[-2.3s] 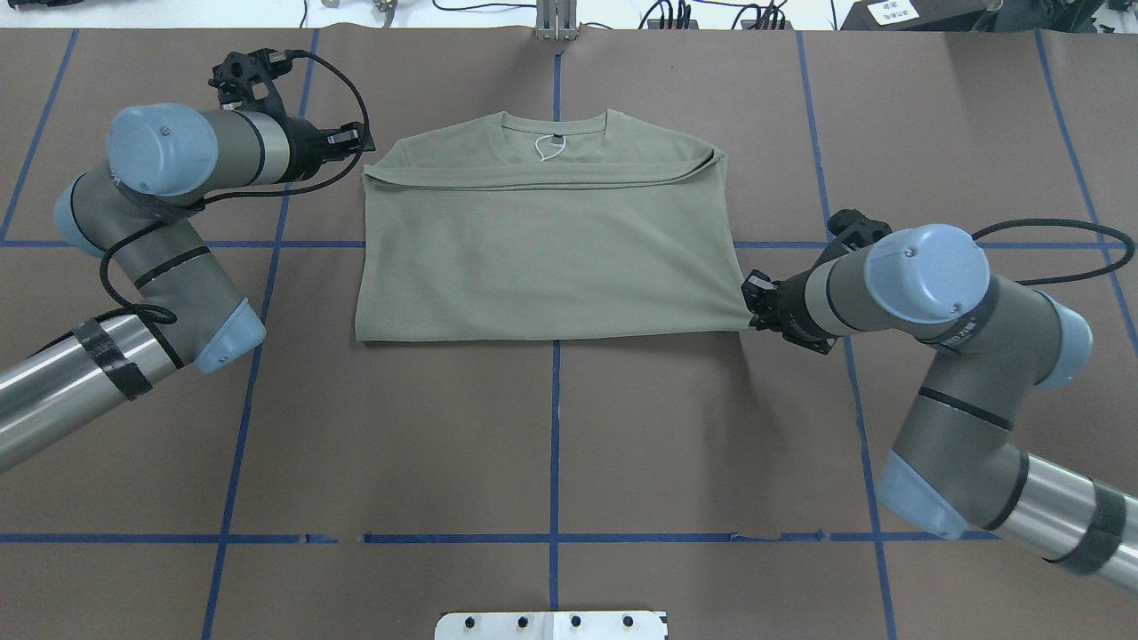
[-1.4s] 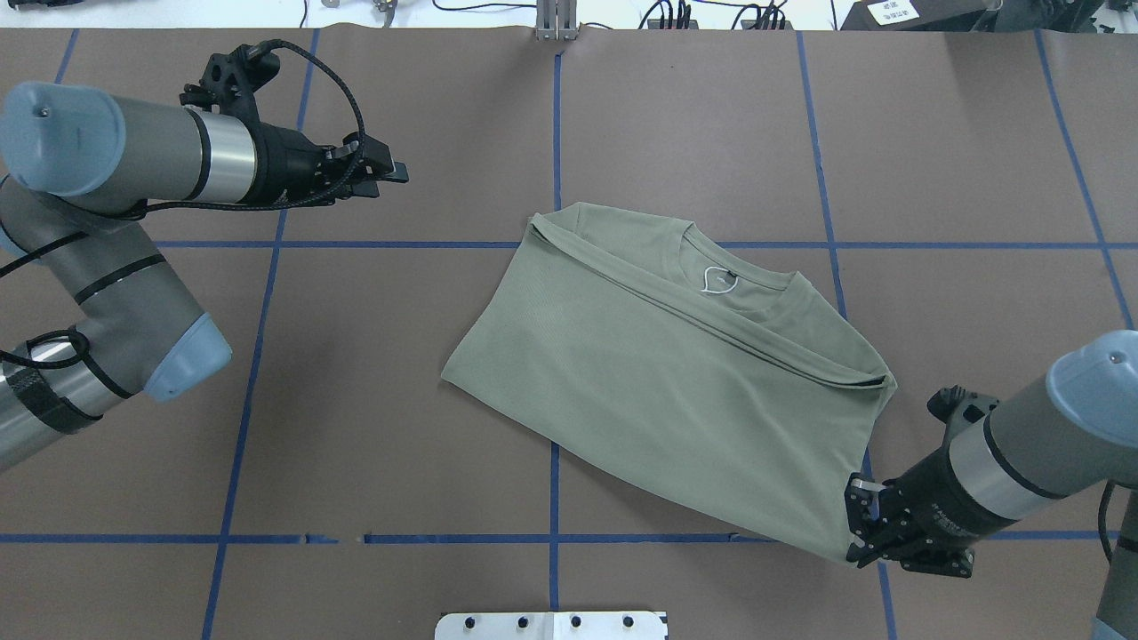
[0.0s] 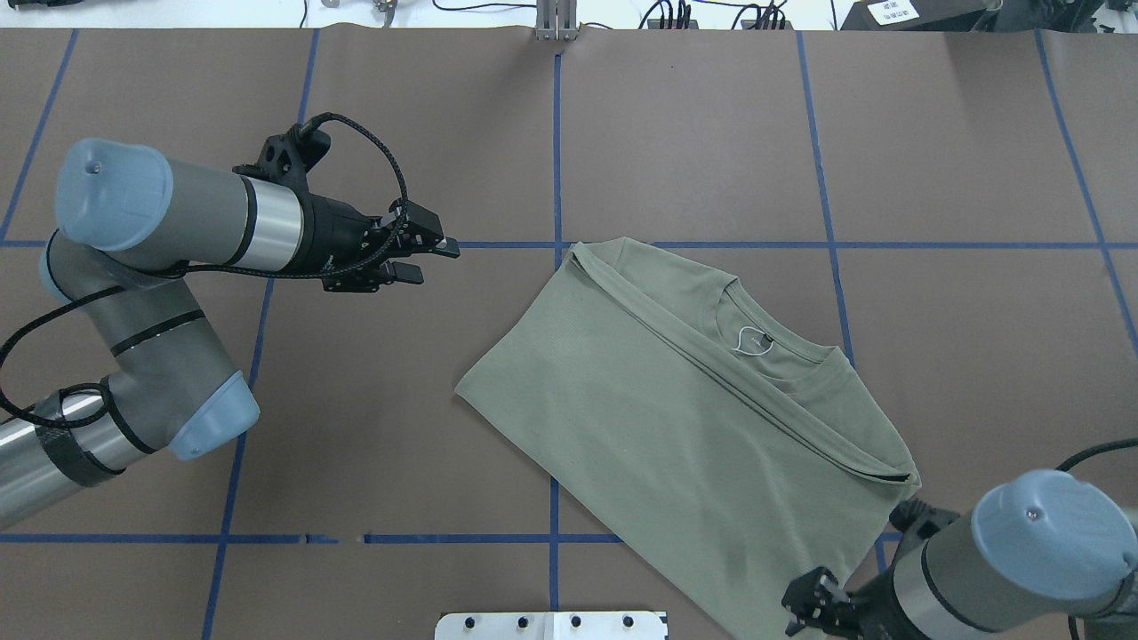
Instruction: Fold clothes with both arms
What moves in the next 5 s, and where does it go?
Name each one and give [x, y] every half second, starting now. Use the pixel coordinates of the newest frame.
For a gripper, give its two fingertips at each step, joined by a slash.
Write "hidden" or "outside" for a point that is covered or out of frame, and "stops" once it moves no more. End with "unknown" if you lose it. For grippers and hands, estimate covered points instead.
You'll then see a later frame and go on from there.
olive green shirt: [692, 432] [692, 432] [692, 432] [692, 432] [692, 432] [692, 432] [692, 432] [692, 432] [666, 412] [615, 368] [569, 306]
robot's left gripper: [425, 276]/[457, 253] [436, 350]/[473, 325] [440, 381]/[477, 358] [448, 399]/[484, 378] [452, 403]/[485, 385] [451, 399]/[484, 381] [455, 394]/[481, 380] [469, 386]/[471, 385] [458, 357]/[459, 356] [427, 225]/[429, 225] [443, 118]/[445, 117]
robot's right gripper: [792, 635]/outside [776, 409]/[830, 470] [777, 356]/[829, 413] [776, 355]/[827, 412] [774, 355]/[826, 412] [774, 355]/[826, 412] [774, 355]/[826, 412] [774, 358]/[826, 415] [775, 356]/[826, 413] [776, 351]/[828, 408] [772, 344]/[823, 401]

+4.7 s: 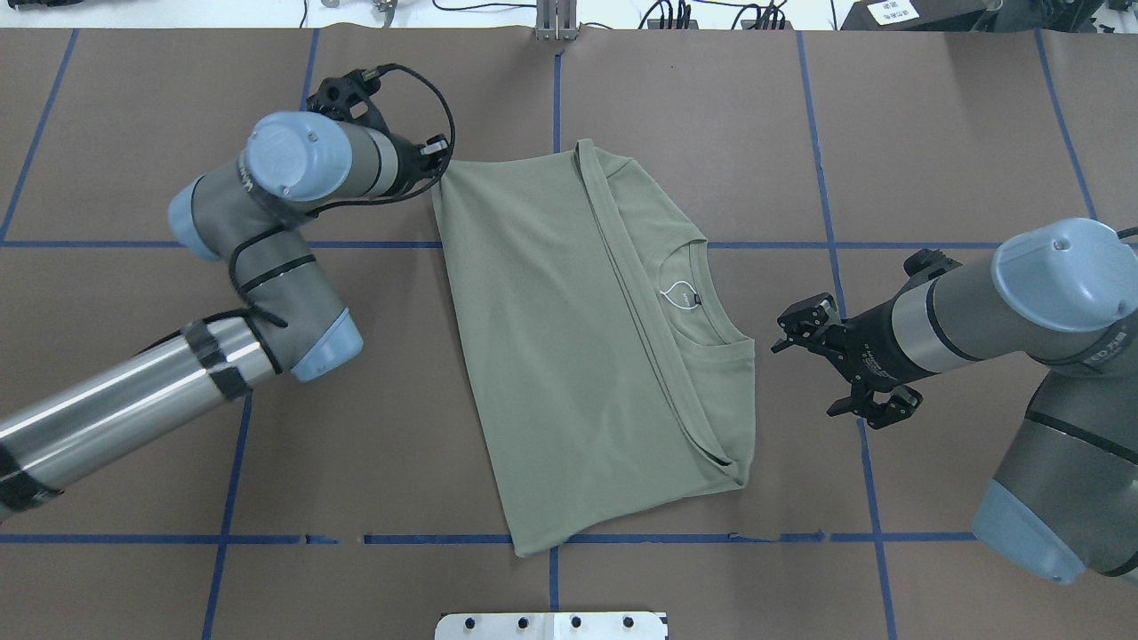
olive green shirt: [589, 341] [563, 297] stops
robot's left gripper: [433, 173]/[434, 172] [445, 111]/[447, 110] [436, 116]/[457, 103] [409, 157]/[434, 142] [396, 168]/[421, 152] [388, 173]/[413, 158] [386, 175]/[411, 160] [386, 176]/[412, 160] [387, 175]/[413, 160] [389, 173]/[415, 157] [394, 167]/[420, 151]
robot's right gripper: [777, 350]/[828, 407] [765, 339]/[816, 396] [729, 314]/[779, 369] [670, 336]/[730, 373] [649, 404]/[718, 394] [641, 411]/[704, 381] [636, 418]/[696, 386] [636, 427]/[695, 394] [642, 428]/[700, 395] [698, 419]/[754, 383] [736, 418]/[793, 381]

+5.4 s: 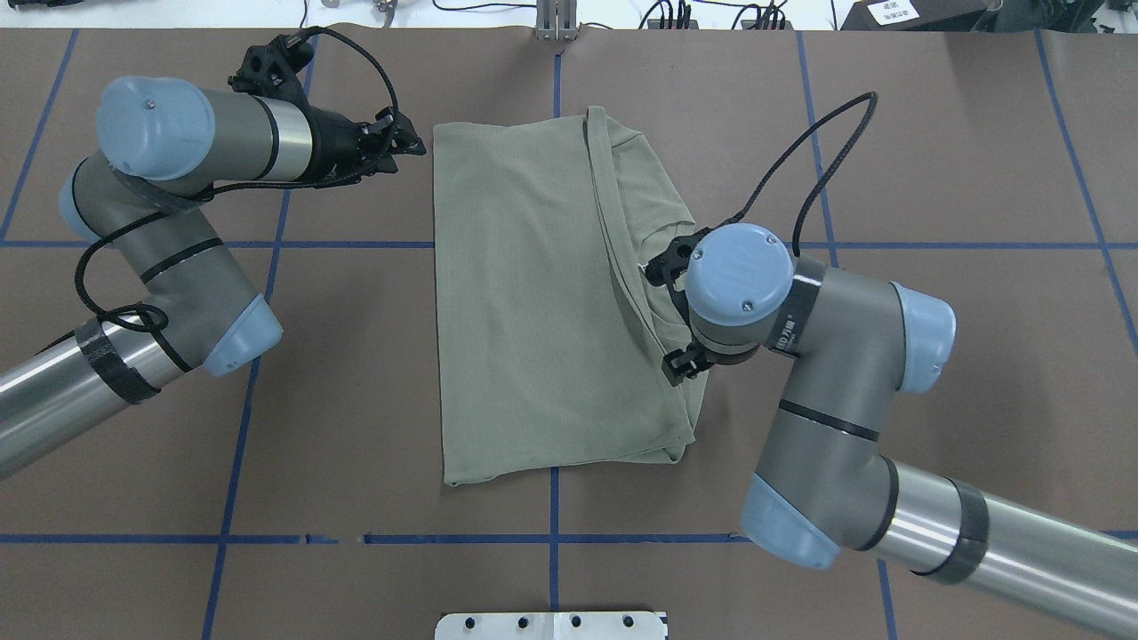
robot's left gripper: [395, 165]/[422, 148] [379, 172]/[406, 156] [378, 174]/[404, 157] [378, 173]/[405, 156] [379, 172]/[405, 155] [370, 175]/[397, 158] [373, 174]/[400, 156] [374, 175]/[400, 157] [362, 180]/[389, 163] stops
robot's right gripper: [693, 374]/[752, 338] [635, 333]/[692, 301] [632, 314]/[688, 285] [694, 285]/[749, 255] [692, 264]/[748, 235] [635, 224]/[694, 201] [616, 228]/[679, 221] [623, 291]/[686, 307] [636, 353]/[693, 388] [649, 382]/[700, 425] [657, 397]/[704, 437]

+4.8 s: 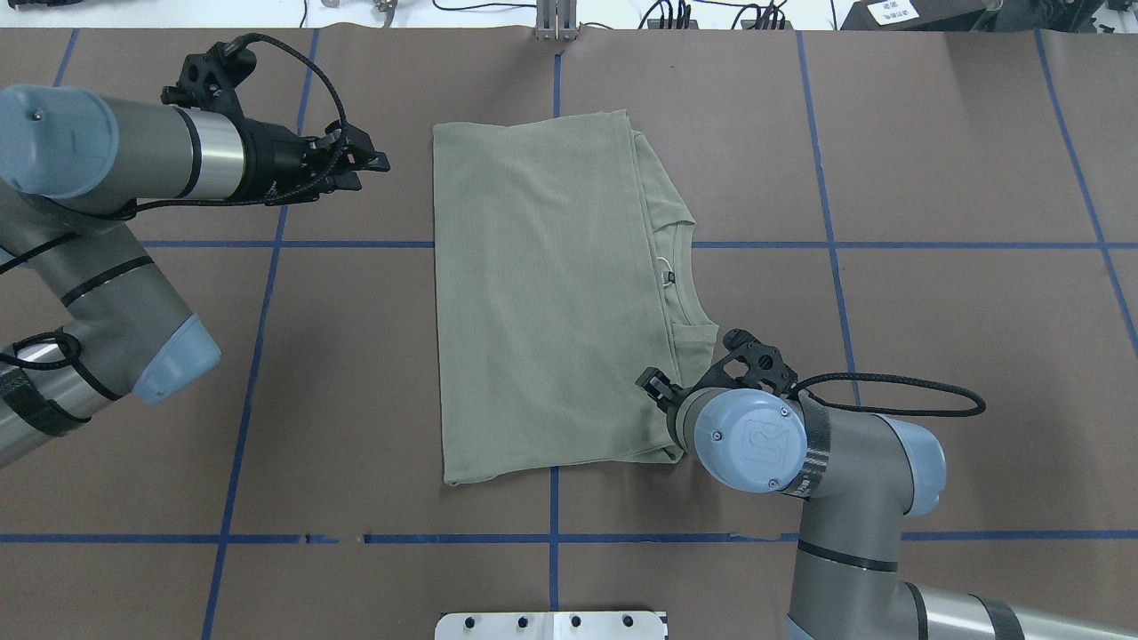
olive green shirt: [560, 299] [560, 299] [560, 299] [561, 305] [563, 317] [565, 329] stops
robot's left gripper: [360, 181]/[387, 164] [361, 180]/[387, 163] [361, 180]/[387, 163] [361, 181]/[388, 163] [375, 245]/[400, 221] [413, 392]/[443, 365] [409, 476]/[446, 450] [416, 493]/[449, 471] [424, 507]/[455, 487] stops
robot's right gripper: [655, 392]/[705, 434] [663, 404]/[701, 438] [679, 422]/[683, 426] [677, 427]/[680, 429] [677, 455]/[679, 458] [675, 472]/[678, 474] stops

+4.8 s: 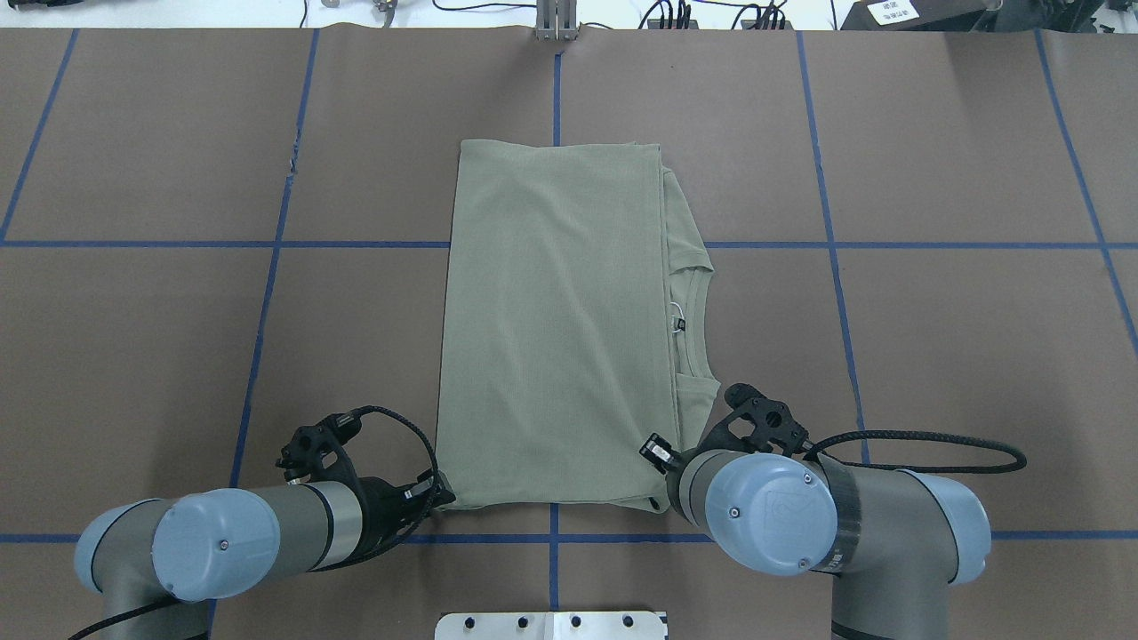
olive green shirt: [565, 329] [567, 330] [568, 342] [569, 373] [570, 403] [568, 355] [574, 318] [568, 309] [565, 303] stops
robot's left gripper: [428, 507]/[452, 492] [439, 500]/[440, 499] [445, 501]/[446, 501] [452, 559]/[453, 557] [454, 594]/[455, 593] [449, 444]/[450, 443] [442, 306]/[443, 305] [434, 251]/[435, 250] [432, 228]/[433, 227] [394, 171]/[411, 162] [369, 159]/[394, 148]
robot's right gripper: [674, 474]/[677, 476] [674, 474]/[677, 476] [668, 480]/[671, 482] [667, 511]/[670, 513] [686, 525]/[689, 528] [683, 419]/[686, 422] [687, 300]/[689, 302] [660, 242]/[662, 244] [654, 227]/[656, 229] [688, 158]/[721, 180] [735, 121]/[791, 149]

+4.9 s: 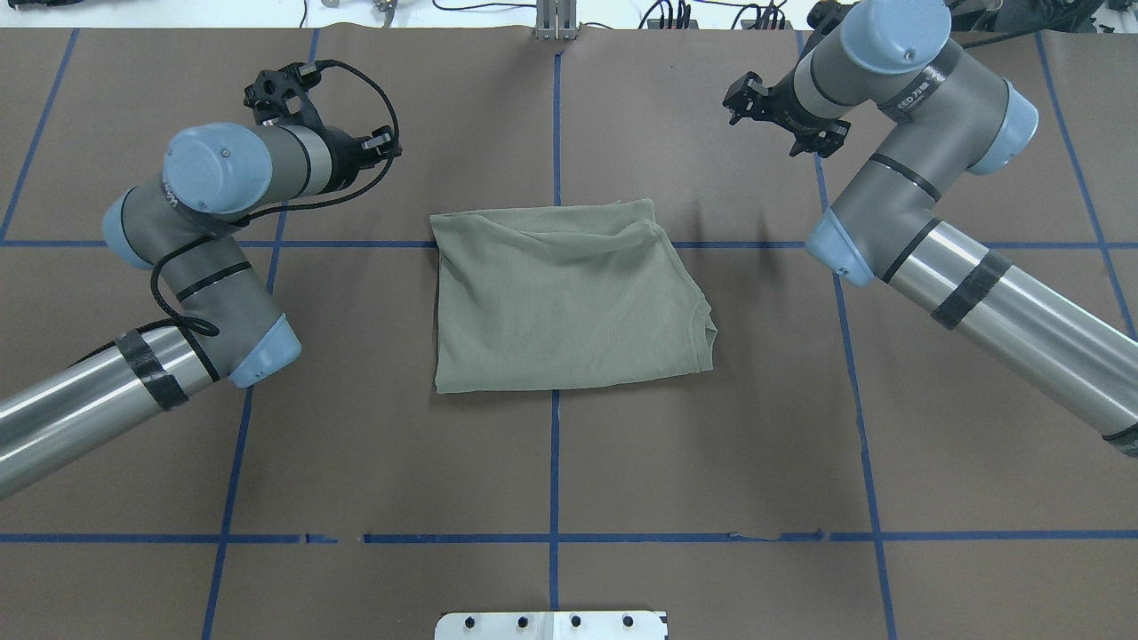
robot's left gripper: [372, 161]/[397, 150] [322, 137]/[348, 129] [286, 111]/[312, 103] [283, 107]/[309, 99] [282, 106]/[309, 98] [260, 105]/[286, 99] [131, 82]/[158, 83] outside/[1, 70] outside outside outside
robot's right gripper: [732, 122]/[787, 150] [689, 161]/[742, 191] [629, 265]/[646, 275] [616, 276]/[616, 276] [631, 181]/[631, 181] [716, 122]/[716, 122] [913, 97]/[913, 97] [1091, 126]/[1091, 126] outside outside outside

